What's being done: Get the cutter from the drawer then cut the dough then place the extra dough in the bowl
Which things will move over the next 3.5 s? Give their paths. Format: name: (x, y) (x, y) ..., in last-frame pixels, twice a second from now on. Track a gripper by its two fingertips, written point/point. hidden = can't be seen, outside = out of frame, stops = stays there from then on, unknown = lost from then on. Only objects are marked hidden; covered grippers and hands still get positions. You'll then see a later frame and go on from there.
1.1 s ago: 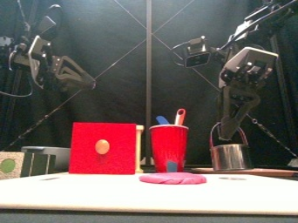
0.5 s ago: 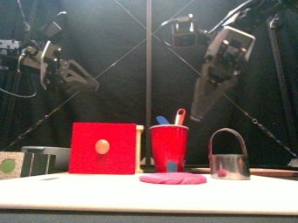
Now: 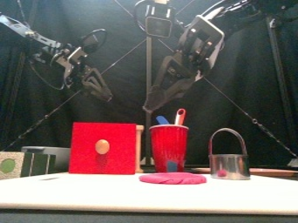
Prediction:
robot's left gripper: (106, 96)/(109, 91) (105, 109)/(106, 108) (120, 127)/(120, 128) (121, 133)/(120, 134) (121, 138)/(120, 138) (124, 139)/(123, 140) (126, 138)/(125, 139) (128, 138)/(126, 139)
robot's right gripper: (150, 96)/(149, 102) (124, 107)/(124, 107) (112, 120)/(112, 121) (96, 129)/(96, 129) (91, 136)/(92, 136) (92, 138)/(93, 139) (89, 139)/(90, 140) (96, 142)/(97, 142)

